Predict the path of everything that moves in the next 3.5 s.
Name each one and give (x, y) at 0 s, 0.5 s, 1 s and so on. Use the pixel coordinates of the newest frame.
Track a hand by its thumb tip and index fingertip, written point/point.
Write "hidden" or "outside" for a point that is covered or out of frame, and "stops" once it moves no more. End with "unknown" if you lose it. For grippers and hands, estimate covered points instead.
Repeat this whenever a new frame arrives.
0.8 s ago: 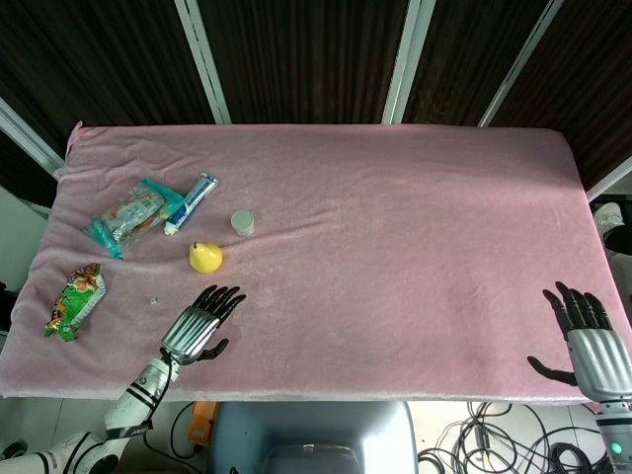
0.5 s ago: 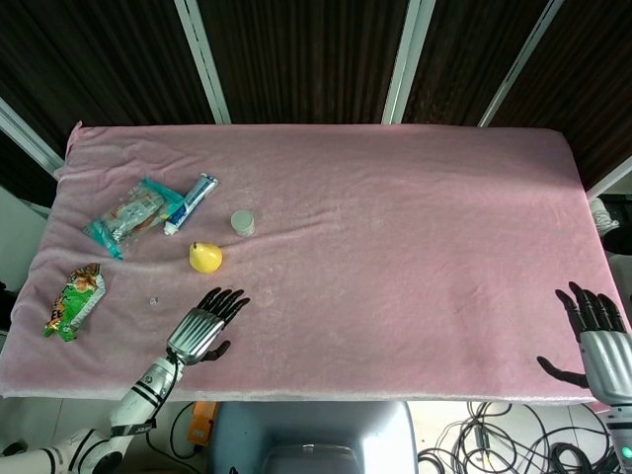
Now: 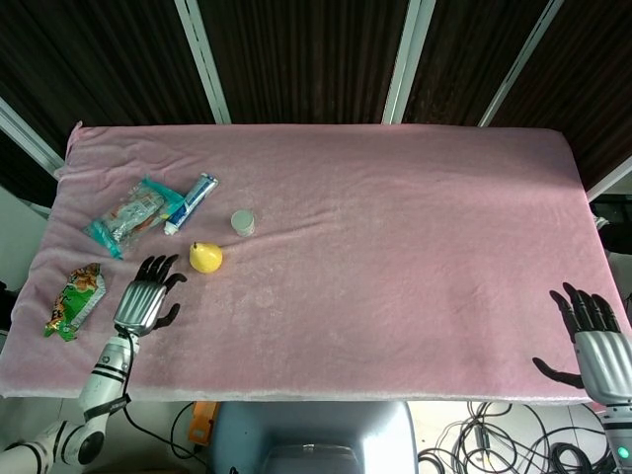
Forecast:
small white die: hidden (154, 301) (154, 301) (154, 301) (153, 300) (182, 298) (253, 273) (249, 254)
left robot hand: (177, 305)/(185, 279) (150, 306)/(154, 289) (150, 308)/(153, 295) (153, 306)/(155, 297) (153, 304)/(155, 296) (181, 302)/(184, 294) (235, 294)/(246, 246) (139, 324)/(144, 273)
right robot hand: (534, 359)/(551, 291) (530, 360)/(546, 292) (529, 360)/(545, 292) (531, 359)/(547, 292) (531, 359)/(546, 292) (525, 362)/(539, 294) (519, 367)/(528, 299) (527, 364)/(541, 296)

